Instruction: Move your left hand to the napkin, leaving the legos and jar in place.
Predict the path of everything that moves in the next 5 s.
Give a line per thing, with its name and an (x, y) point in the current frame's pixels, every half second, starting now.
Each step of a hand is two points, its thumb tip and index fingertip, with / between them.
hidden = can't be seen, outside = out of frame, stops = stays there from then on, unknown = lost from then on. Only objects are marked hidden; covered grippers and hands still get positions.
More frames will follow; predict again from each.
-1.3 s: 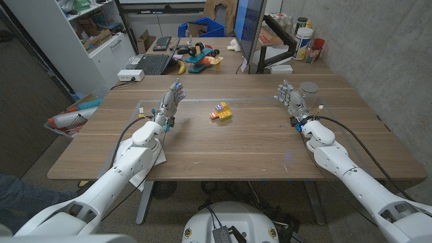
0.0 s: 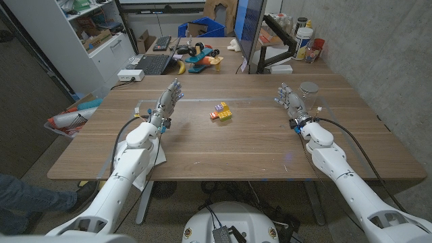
left robot hand: (183, 95)/(176, 80) (180, 95)/(173, 80) (176, 95)/(170, 80) (173, 94)/(167, 81) (169, 95)/(164, 82) (165, 96)/(162, 84) (162, 99)/(161, 86) (157, 101)/(157, 88) (156, 98)/(154, 88) (154, 96)/(152, 88) (153, 96)/(149, 90)

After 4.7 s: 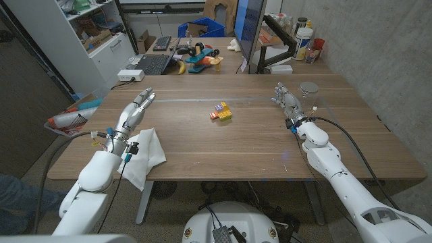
left robot hand: (154, 95)/(151, 88) (153, 97)/(148, 90) (152, 98)/(146, 91) (151, 99)/(144, 92) (151, 102)/(143, 93) (152, 103)/(142, 95) (151, 108)/(141, 98) (150, 114)/(139, 103) (150, 118)/(138, 107) (150, 123)/(136, 111) (151, 127)/(135, 114)

